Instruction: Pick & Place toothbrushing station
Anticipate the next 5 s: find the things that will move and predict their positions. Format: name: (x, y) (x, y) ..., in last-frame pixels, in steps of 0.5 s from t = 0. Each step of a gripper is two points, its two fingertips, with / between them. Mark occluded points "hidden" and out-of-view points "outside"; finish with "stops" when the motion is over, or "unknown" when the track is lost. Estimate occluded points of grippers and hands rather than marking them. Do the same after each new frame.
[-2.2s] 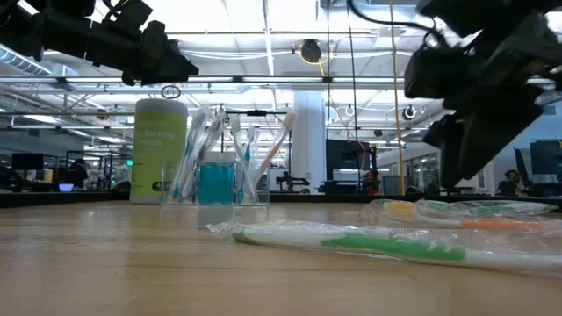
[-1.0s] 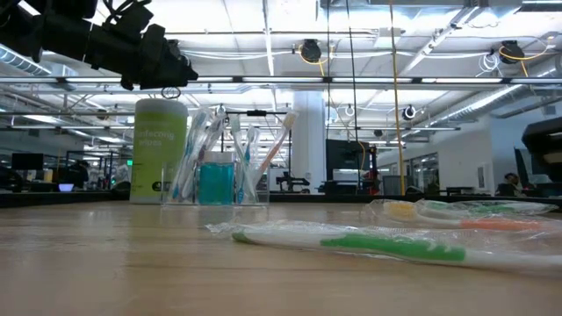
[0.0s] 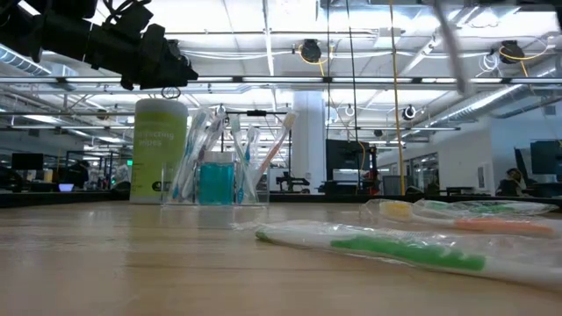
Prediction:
wrapped gray toothbrush: (448, 37) (339, 46) (255, 74) (244, 104) (244, 127) (243, 147) (241, 153) stops
robot's left gripper: (189, 82)/(199, 76) (189, 82)/(199, 76) (189, 82)/(199, 76) (192, 81)/(200, 74) (192, 82)/(200, 75) (192, 82)/(200, 75) (192, 82)/(200, 75) (202, 55)/(200, 42) (176, 47)/(145, 35) outside outside
robot's right gripper: outside outside (250, 55)/(251, 55) (246, 102)/(246, 102) (247, 109)/(247, 109) (241, 104)/(247, 104) (235, 75)/(243, 76) (304, 89)/(304, 89) (333, 91)/(333, 92) stops

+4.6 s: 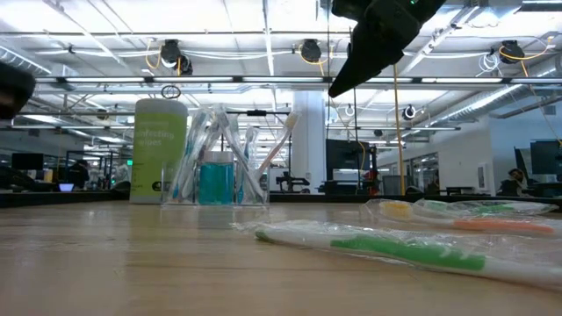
wrapped orange toothbrush: hidden hidden (7, 187) (167, 62) (190, 92) (187, 129) (179, 143) (175, 146) stops
wrapped green toothbrush: (485, 209) (485, 209) (485, 209) (485, 209) (485, 209) (485, 209) (485, 209) (485, 209) (485, 209) (485, 209) (466, 198)
robot's left gripper: outside outside outside (223, 2)/(223, 2) (206, 68)/(206, 68) (195, 105)/(196, 105) (188, 125)/(190, 126) (183, 124)/(192, 125) (175, 99)/(191, 103) (176, 52)/(195, 55) (162, 47)/(182, 53)
robot's right gripper: (333, 90)/(332, 92) (330, 88)/(330, 89) (327, 86)/(328, 87) (323, 81)/(323, 83) (321, 80)/(322, 82) (321, 79)/(321, 81) (330, 97)/(330, 99) (378, 152)/(372, 149) (463, 175)/(446, 168) (459, 203)/(443, 193) (440, 204)/(437, 203)

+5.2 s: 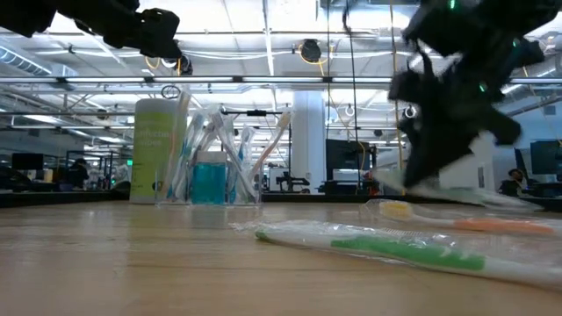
wrapped green toothbrush: (457, 193) (322, 64) (269, 75) (241, 119) (246, 145) (249, 151) stops
robot's left gripper: (161, 47)/(181, 53) (161, 47)/(181, 53) (162, 48)/(182, 54) (162, 48)/(182, 54) (162, 48)/(182, 54) (161, 48)/(181, 55) (161, 48)/(181, 55) (162, 45)/(181, 52) (204, 1)/outside (290, 13)/outside (501, 103)/(513, 67)
robot's right gripper: (404, 177)/(403, 176) (308, 6)/(308, 7) (268, 41)/(268, 41) (244, 95)/(244, 95) (248, 118)/(248, 118) (261, 123)/(263, 122) (256, 127)/(264, 122) (277, 115)/(284, 106) (340, 81)/(343, 76) (368, 47)/(370, 49) (365, 46)/(367, 51)

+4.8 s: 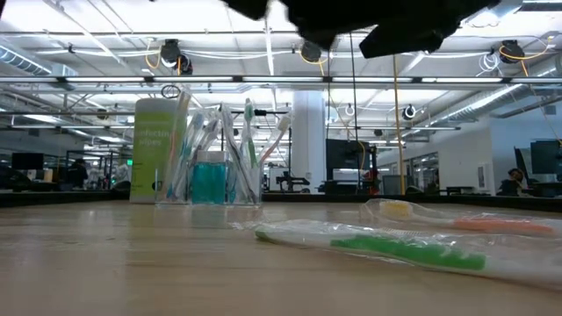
wrapped green toothbrush: (414, 251) (414, 251) (303, 113) hidden (178, 21) (185, 72) (195, 110) (194, 124) (188, 135) (183, 145) (178, 153)
robot's left gripper: (412, 2)/outside (546, 266)/outside (514, 225)/(515, 225) outside outside (202, 40)/(202, 40) (218, 76)/(218, 76) (219, 88)/(219, 88) (219, 104)/(219, 104) (212, 104)/(212, 104) (193, 121)/(194, 121)
robot's right gripper: (361, 46)/(364, 50) (372, 39)/(373, 46) (371, 29)/(371, 37) (370, 22)/(371, 30) (359, 24)/(361, 31) (351, 39)/(355, 44) (350, 41)/(354, 46) (342, 33)/(347, 36) stops

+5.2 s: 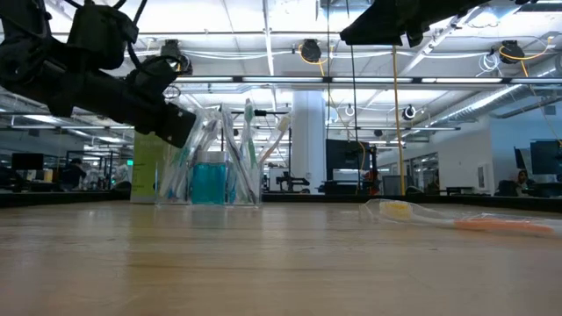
wrapped orange toothbrush: (466, 221) (466, 221) (466, 221) (466, 221) (466, 221) (462, 220) (456, 219) (410, 182) (339, 121) (267, 60) (232, 114)
robot's left gripper: (191, 128)/(191, 128) (190, 123)/(195, 126) (191, 98)/(208, 106) (219, 32)/(236, 33) (236, 56)/(239, 43) (235, 78)/(244, 68) (235, 78)/(244, 69) (234, 80)/(242, 71) (234, 80)/(242, 71) (216, 44)/(222, 34) (200, 32)/(205, 19)
robot's right gripper: (342, 34)/(346, 37) (351, 59)/(354, 59) (341, 83)/(343, 83) (333, 84)/(333, 87) (405, 164)/(401, 165) (412, 218)/(409, 216) (393, 167)/(391, 172) (403, 219)/(401, 217) (316, 89)/(316, 89) (268, 33)/(268, 33) (241, 81)/(241, 81)

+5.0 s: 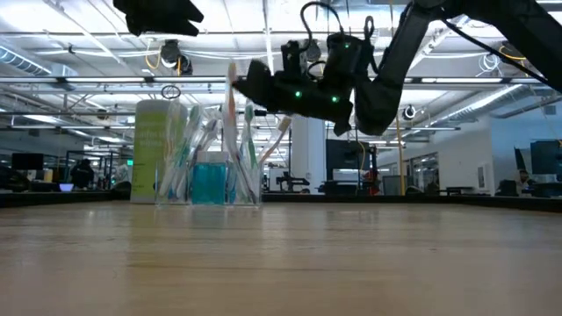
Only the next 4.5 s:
wrapped orange toothbrush: (232, 114) (238, 119) (238, 155) stops
robot's left gripper: (200, 32)/(205, 19) (199, 36)/(203, 24) (199, 36)/(203, 24) (199, 36)/(203, 24) (194, 39)/(196, 29) (179, 38)/(176, 36) (159, 36)/(155, 28) (123, 32)/(115, 19) (127, 47)/(119, 36) (124, 49)/(116, 36)
robot's right gripper: (241, 81)/(241, 81) (246, 87)/(246, 87) (239, 129)/(239, 129) (237, 129)/(240, 128) (254, 127)/(260, 122) (299, 30)/(303, 31) (350, 4)/(351, 10) (385, 2)/(385, 9) (401, 18)/(401, 25) (417, 20)/(416, 28)

